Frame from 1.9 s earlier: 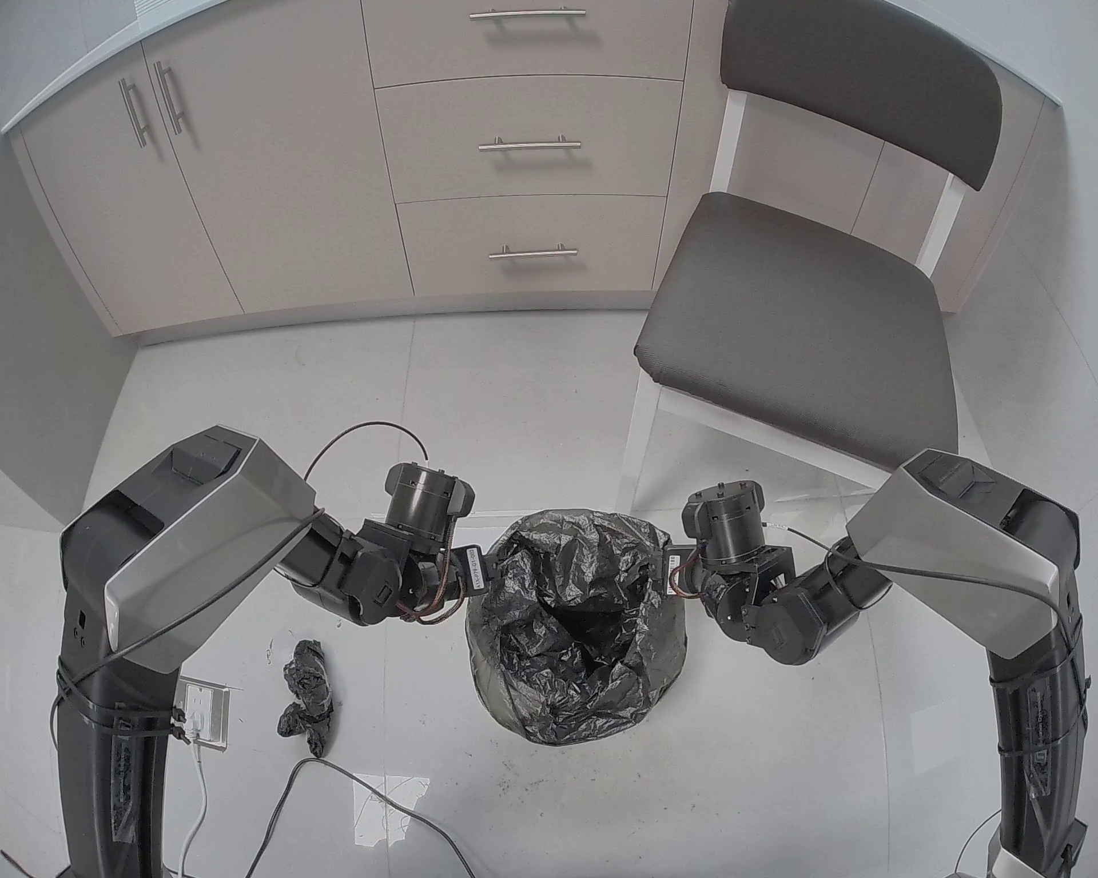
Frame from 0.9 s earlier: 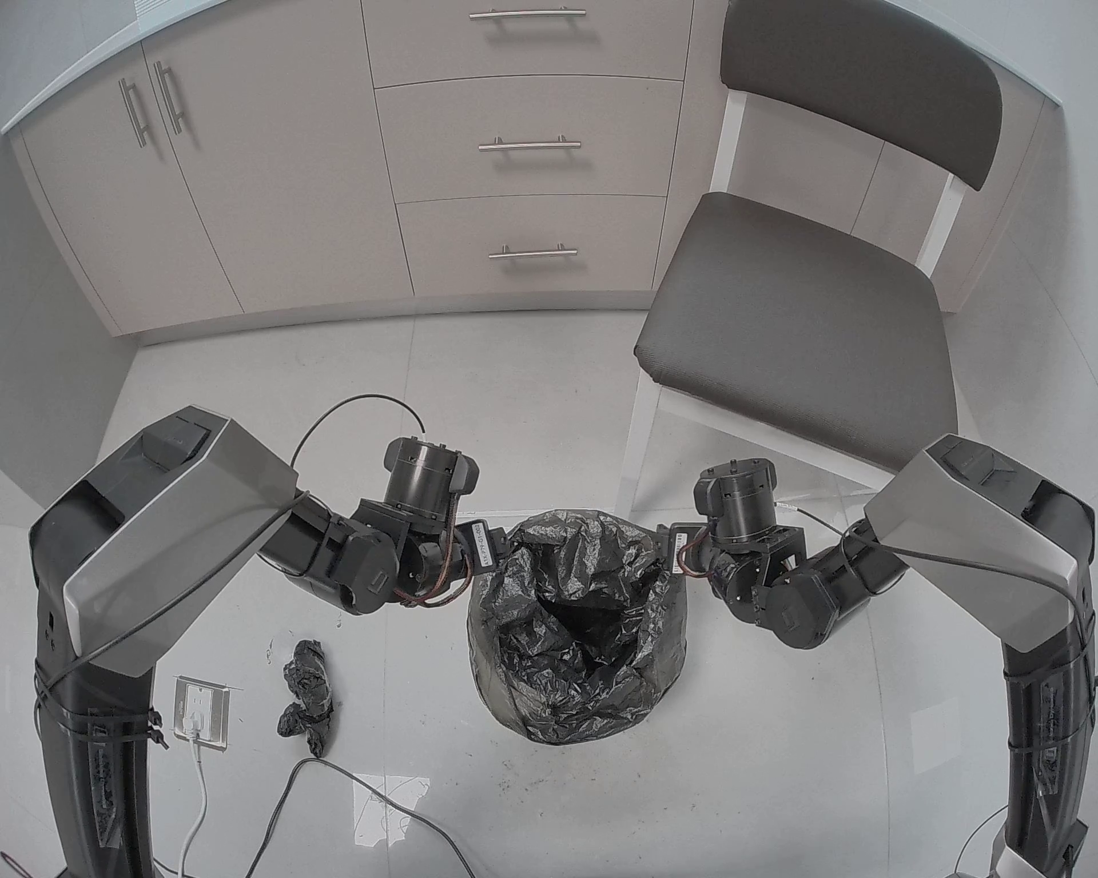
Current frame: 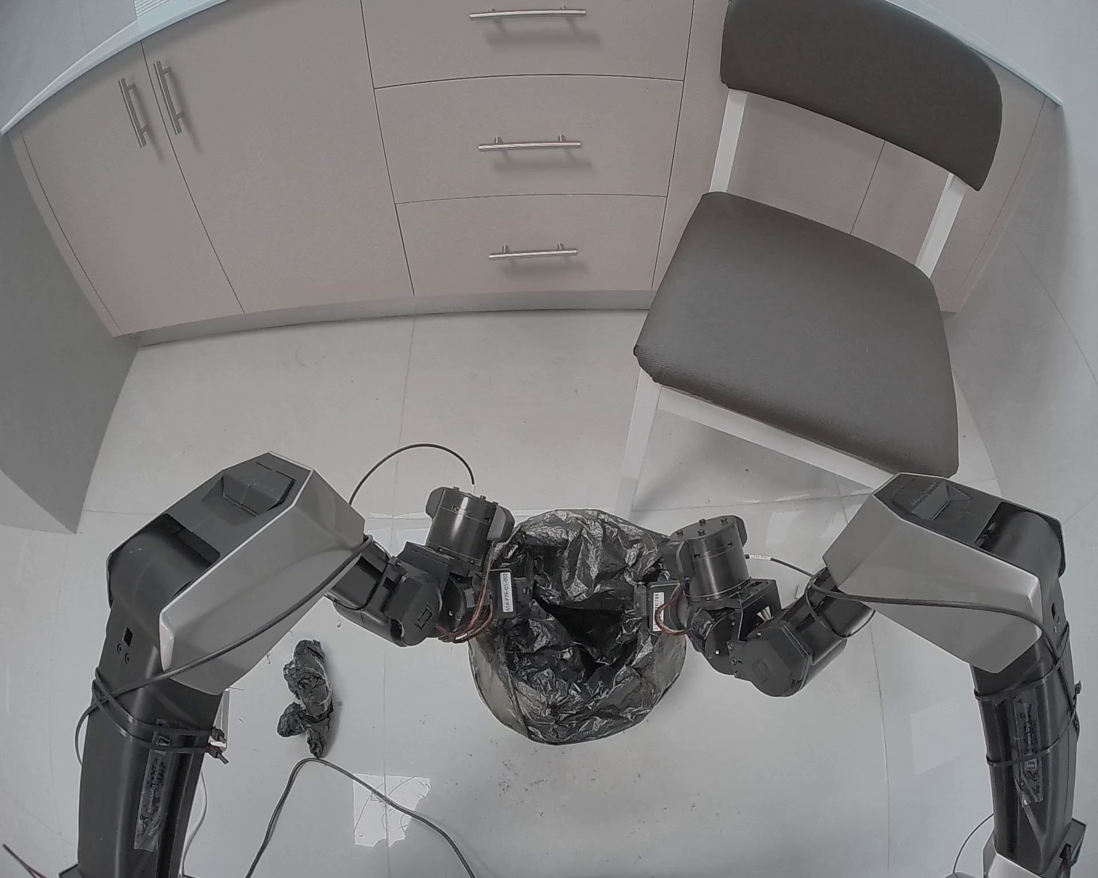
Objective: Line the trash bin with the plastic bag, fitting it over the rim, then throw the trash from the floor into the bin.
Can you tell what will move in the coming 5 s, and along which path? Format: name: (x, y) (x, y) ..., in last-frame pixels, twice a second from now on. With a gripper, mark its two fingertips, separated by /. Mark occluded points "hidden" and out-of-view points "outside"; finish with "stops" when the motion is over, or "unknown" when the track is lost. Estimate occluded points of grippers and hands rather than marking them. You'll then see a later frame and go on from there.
robot's left gripper: (442, 596)/(520, 591) (431, 602)/(508, 601) (432, 591)/(510, 587) (434, 582)/(514, 577) (433, 579)/(513, 571) (424, 555)/(507, 544) (422, 551)/(505, 539) (421, 551)/(504, 539) (419, 555)/(501, 543) (402, 550)/(484, 537) (316, 573)/(395, 557)
robot's right gripper: (642, 585)/(720, 578) (666, 585)/(742, 579) (623, 561)/(706, 550) (538, 577)/(628, 558) (525, 577)/(606, 560) (548, 587)/(622, 572) (556, 599)/(630, 582) (563, 654)/(639, 629) (549, 664)/(626, 635) (545, 567)/(636, 543) (598, 448)/(693, 457)

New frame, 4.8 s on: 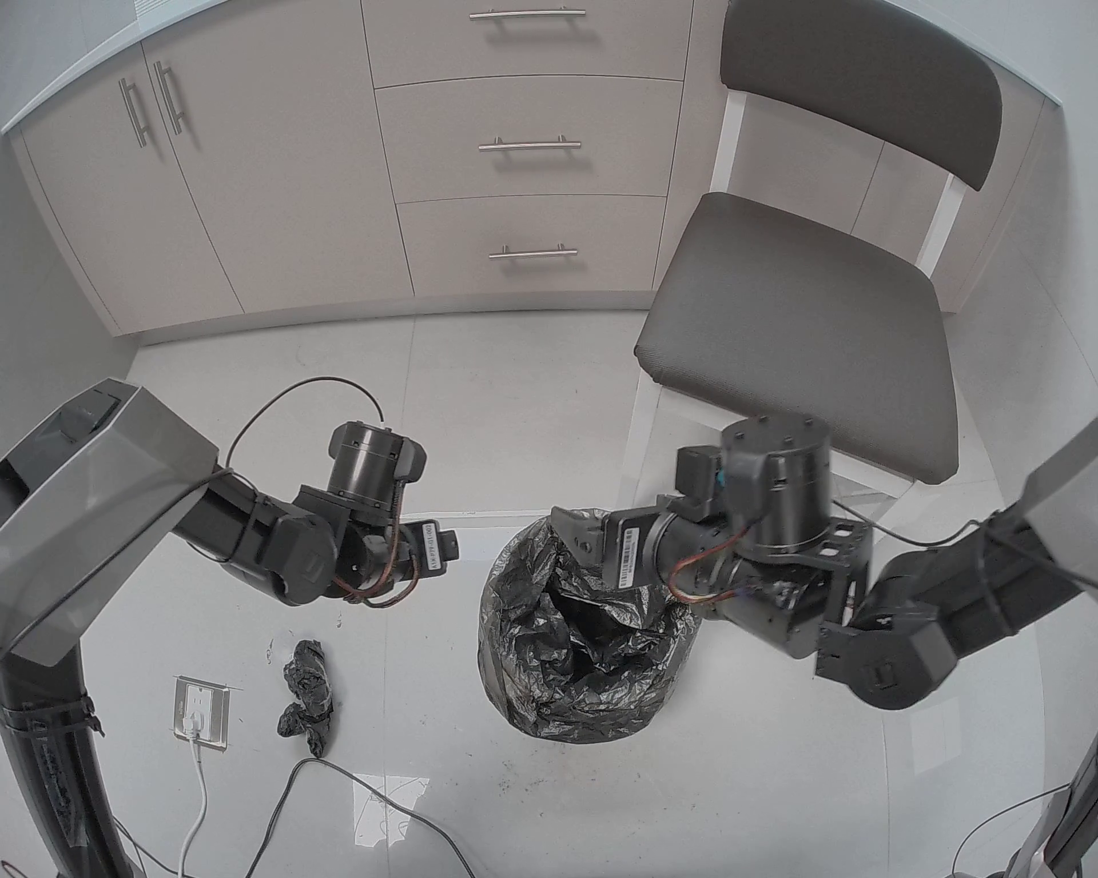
robot's left gripper: (368, 562)/(452, 550) (278, 590)/(350, 572) (262, 583)/(327, 567) (241, 601)/(300, 587) (240, 725)/(301, 723) (266, 775)/(325, 763) (279, 749)/(335, 730) (275, 706)/(330, 682) (268, 707)/(323, 689) (267, 715)/(320, 696) (290, 715)/(301, 711)
robot's right gripper: (558, 509)/(657, 497) (673, 370)/(744, 408) (701, 357)/(767, 399) (695, 378)/(762, 417) (678, 413)/(747, 446) (674, 408)/(741, 440) (669, 422)/(736, 452) (669, 422)/(737, 453) (668, 427)/(735, 457) stops

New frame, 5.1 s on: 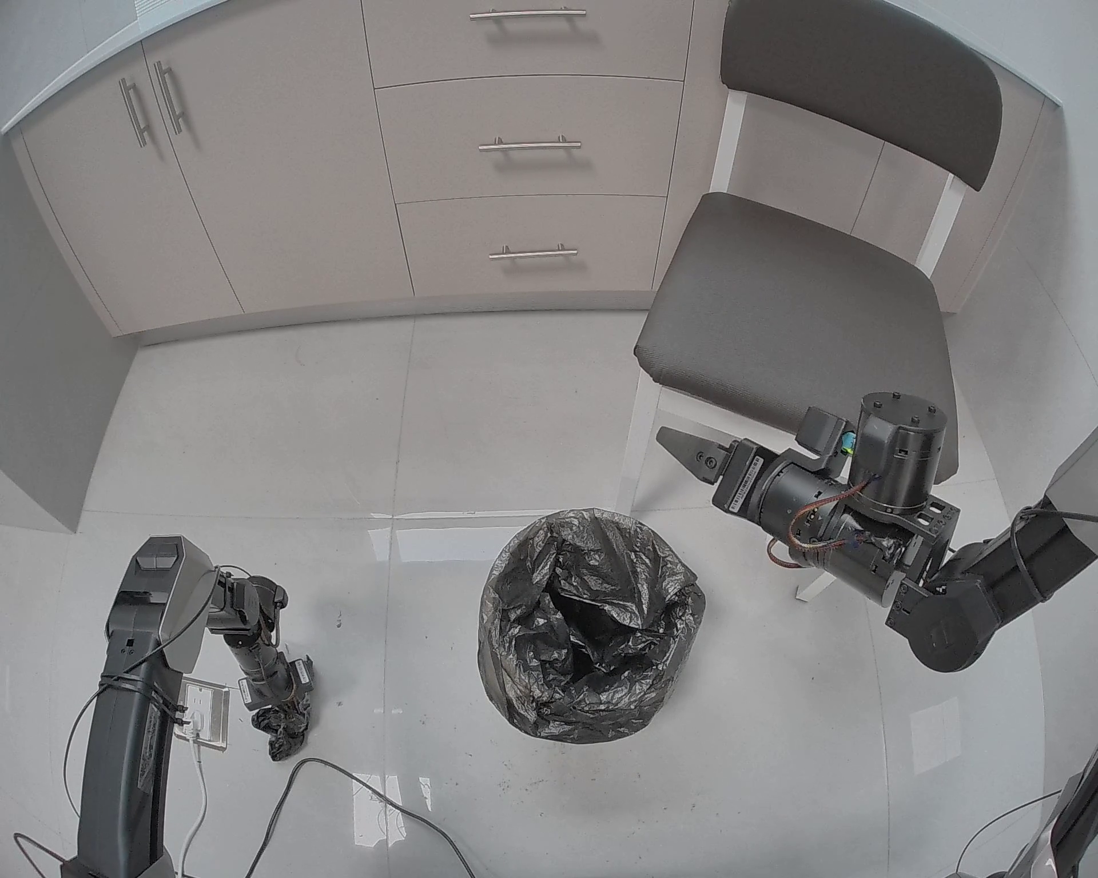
crumpled black plastic trash: (286, 710) (281, 705) (304, 656) (327, 608) (391, 600) (465, 602) (520, 619) (546, 630) (552, 636) (557, 642) (563, 650)
robot's left gripper: (293, 715)/(297, 714) (291, 703)/(294, 702) (295, 637)/(299, 635) (331, 585)/(335, 582) (398, 577)/(403, 575) (483, 586)/(489, 583) (556, 604)/(563, 603) (565, 620)/(571, 619) (559, 624)/(591, 619) (523, 615)/(612, 601) (569, 616)/(577, 615)
robot's right gripper: (663, 431)/(730, 460) (665, 432)/(732, 461) (666, 430)/(733, 458) (667, 430)/(735, 458) (678, 414)/(745, 445) (686, 402)/(751, 434) (691, 394)/(755, 428) stops

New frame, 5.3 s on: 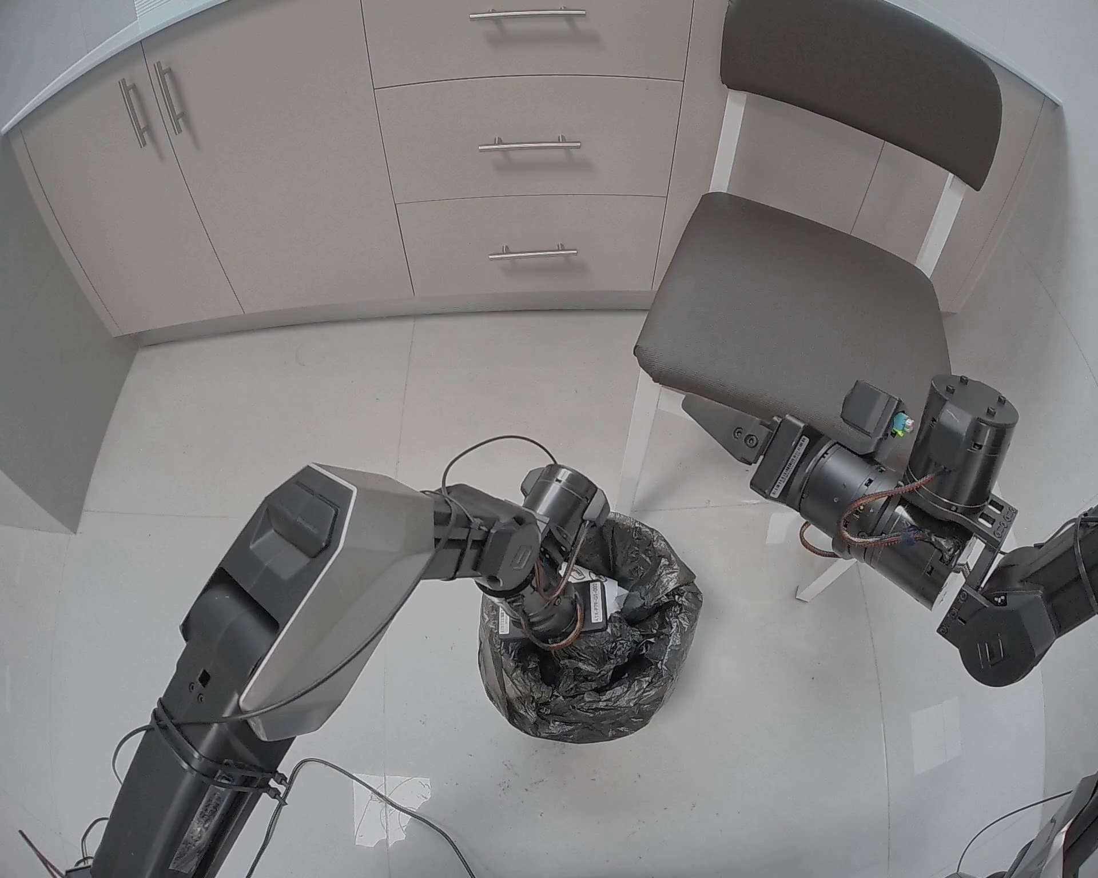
robot's left gripper: (572, 637)/(576, 636) (555, 668)/(558, 667) (576, 574)/(580, 573) (536, 451)/(540, 451) (159, 424)/(163, 427) outside outside outside (62, 742)/(66, 744) (85, 758)/(88, 759) (83, 756)/(86, 757)
robot's right gripper: (690, 398)/(755, 429) (692, 382)/(754, 412) (690, 390)/(753, 417) (686, 398)/(750, 422) (704, 386)/(767, 412) (735, 346)/(794, 376) (749, 329)/(806, 361) (746, 334)/(806, 362) (746, 348)/(812, 364) (752, 360)/(819, 369) (838, 326)/(899, 341)

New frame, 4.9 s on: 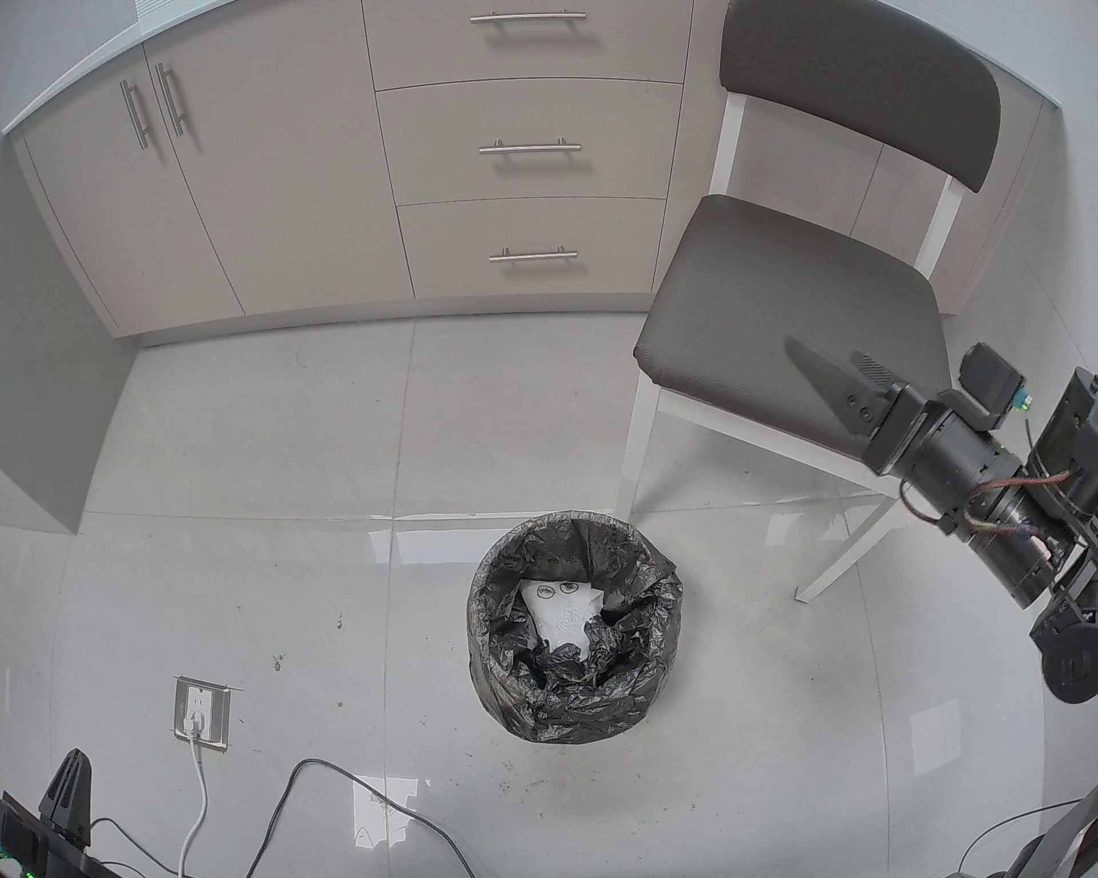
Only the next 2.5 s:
robot's right gripper: (798, 336)/(860, 350) (1021, 360)/(1063, 373) outside (1092, 708)/outside (1019, 773)/(1077, 701) (1029, 742)/(1087, 703)

